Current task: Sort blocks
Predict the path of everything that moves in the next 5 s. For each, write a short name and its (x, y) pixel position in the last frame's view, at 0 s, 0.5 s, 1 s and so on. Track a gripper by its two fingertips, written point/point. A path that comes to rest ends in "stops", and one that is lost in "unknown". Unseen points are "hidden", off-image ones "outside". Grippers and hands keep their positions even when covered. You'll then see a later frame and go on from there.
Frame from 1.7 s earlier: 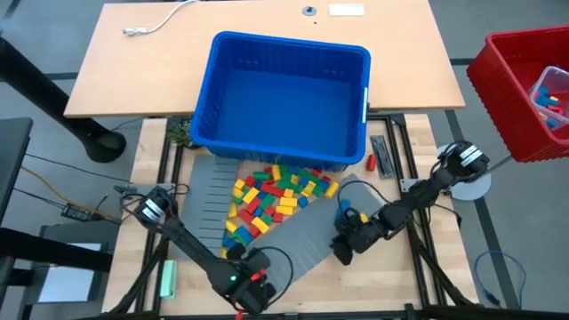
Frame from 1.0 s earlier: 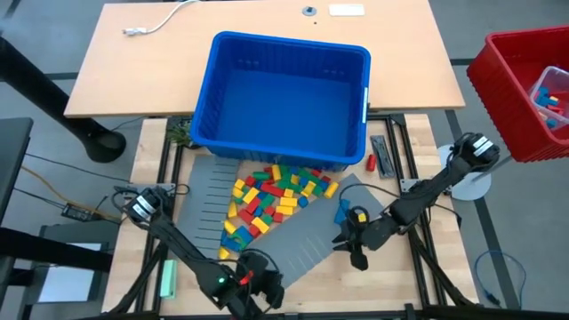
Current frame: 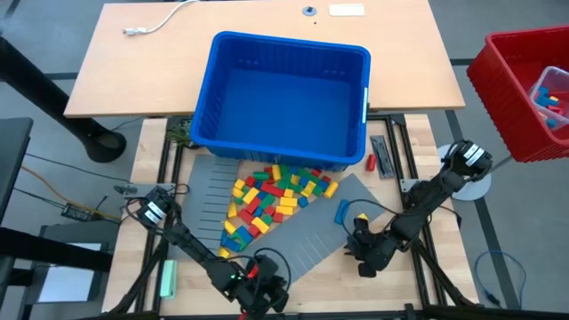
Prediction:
long grey slotted divider: (309, 235) (305, 238) (302, 241) stops
long blue block: (341, 212) (338, 219) (336, 224) (335, 228) (333, 233) (333, 233) (333, 233) (334, 233) (336, 233) (338, 233) (346, 225)
yellow cube: (361, 219) hidden hidden hidden (387, 246) stops
small yellow block: (224, 253) (223, 254) (219, 255) (214, 257) (210, 258) (210, 258) hidden hidden hidden hidden hidden
robot's left gripper: (284, 280)/(287, 283) (263, 290)/(266, 293) (257, 273)/(260, 275) (262, 266)/(266, 268) (244, 285)/(247, 287) (225, 290)/(234, 294) (221, 281)/(231, 285) (225, 276)/(234, 279) (229, 273)/(237, 276) (237, 272)/(245, 276) (240, 275)/(247, 278)
robot's right gripper: (344, 253)/(344, 248) (343, 235)/(344, 230) (344, 240)/(344, 236) (336, 255)/(336, 252) (361, 232)/(362, 230) (376, 217)/(378, 213) (373, 223)/(379, 215) (373, 225)/(378, 219) (368, 231)/(374, 227) (368, 231)/(373, 227) (365, 231)/(369, 228)

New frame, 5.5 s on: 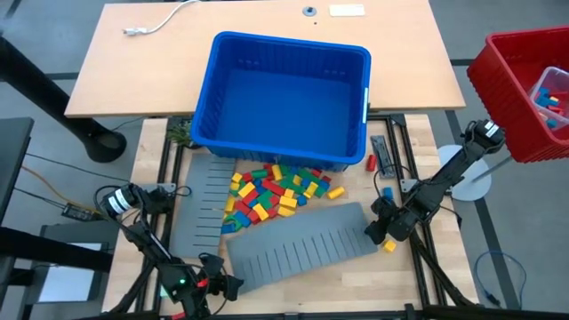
robot's left gripper: (240, 275)/(247, 278) (241, 275)/(248, 279) (244, 277)/(250, 281) (233, 289)/(242, 295) (214, 291)/(224, 295) (221, 289)/(231, 292) (236, 283)/(245, 285) (248, 278)/(255, 280) (253, 269)/(258, 272) stops

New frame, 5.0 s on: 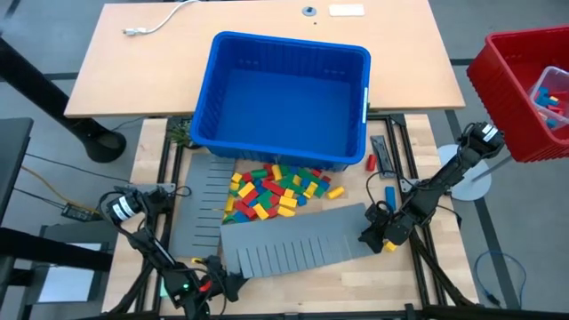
long grey slotted divider: (298, 241) (307, 253) (320, 264) (326, 268) (327, 267) (332, 267) (330, 249) (312, 195) (312, 136) (327, 83) (332, 61)
robot's left gripper: (254, 267)/(256, 269) (259, 276)/(259, 277) (266, 289)/(266, 289) (268, 292)/(268, 292) (268, 291)/(268, 292) (272, 288)/(272, 289) (266, 272)/(269, 282) (240, 241)/(245, 252) (230, 193)/(237, 206) (248, 171)/(253, 185) (271, 160)/(275, 173)
robot's right gripper: (359, 239)/(361, 235) (358, 248)/(359, 244) (356, 254)/(353, 248) (360, 254)/(353, 242) (358, 246)/(353, 234) (357, 253)/(356, 252) (357, 237)/(357, 237) (362, 197)/(362, 197) (353, 138)/(353, 138) (352, 110)/(352, 110) (354, 101)/(354, 101)

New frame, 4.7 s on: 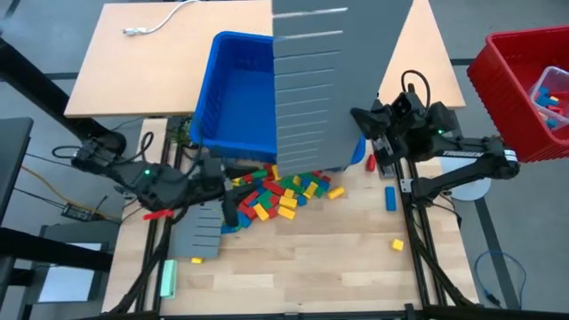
long grey slotted divider: (333, 62) (331, 60) (336, 58) (337, 58) (343, 65) (352, 76) (331, 116) (303, 164) (300, 208) stops
robot's left gripper: (260, 167)/(265, 180) (275, 157)/(280, 169) (281, 158)/(284, 167) (285, 158)/(288, 165) (286, 161)/(287, 162) (263, 163)/(264, 163) (227, 162)/(228, 163) (224, 187)/(224, 187) (235, 210)/(235, 210) stops
robot's right gripper: (353, 105)/(353, 105) (351, 102)/(351, 102) (352, 102)/(352, 102) (353, 101)/(353, 101) (350, 103)/(350, 102) (355, 112)/(353, 102) (395, 120)/(392, 108) (447, 124)/(442, 113) (393, 156)/(390, 148) (386, 193)/(385, 187) (387, 193)/(386, 186)

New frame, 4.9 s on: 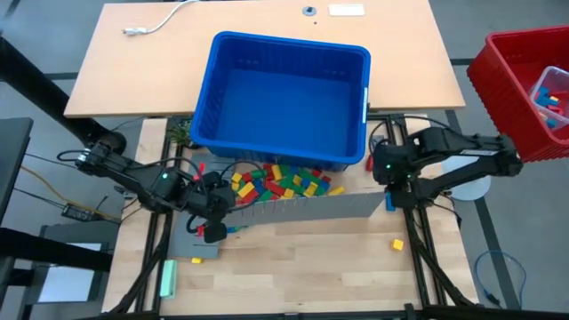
long grey slotted divider: (300, 209) (300, 208) (300, 190) (292, 155) (277, 115) (276, 86) (281, 78) (284, 77) stops
robot's left gripper: (231, 209)/(231, 210) (231, 209)/(231, 209) (232, 196)/(232, 196) (213, 153)/(213, 154) (189, 105)/(189, 106) (201, 86)/(201, 87) (211, 82)/(211, 82) (212, 78)/(212, 78) (205, 68)/(206, 68) stops
robot's right gripper: (387, 192)/(386, 185) (381, 198)/(379, 190) (384, 186)/(384, 186) (389, 149)/(389, 149) (371, 130)/(371, 130) (359, 106)/(359, 106) (366, 95)/(366, 95) (365, 93)/(365, 93) (364, 96)/(364, 96) (362, 98)/(362, 98) (358, 98)/(358, 98)

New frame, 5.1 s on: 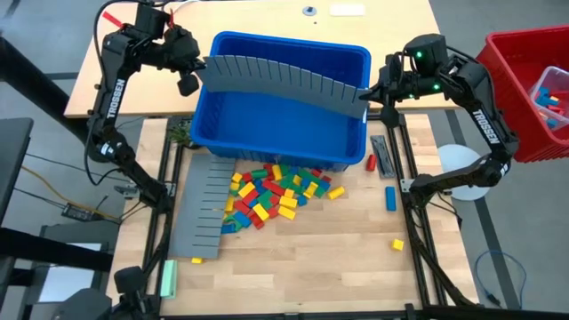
long grey slotted divider: (284, 82) (283, 82) (282, 80) (281, 79) (281, 83) (280, 84) (281, 88) (282, 95) (281, 104) (280, 111) (280, 111)
robot's left gripper: (205, 67)/(205, 68) (205, 68)/(205, 68) (203, 69)/(203, 69) (202, 68)/(202, 68) (203, 68)/(203, 68) (203, 68)/(203, 68) (205, 75)/(205, 76) (207, 80)/(207, 81) (211, 98)/(211, 98) (213, 100)/(214, 102) (218, 66)/(221, 73)
robot's right gripper: (358, 98)/(358, 98) (360, 94)/(360, 94) (356, 96)/(356, 96) (352, 94)/(352, 94) (358, 94)/(358, 94) (361, 96)/(361, 96) (363, 97)/(363, 97) (359, 107)/(359, 107) (356, 117)/(356, 117) (356, 121)/(357, 119) (350, 93)/(352, 86)

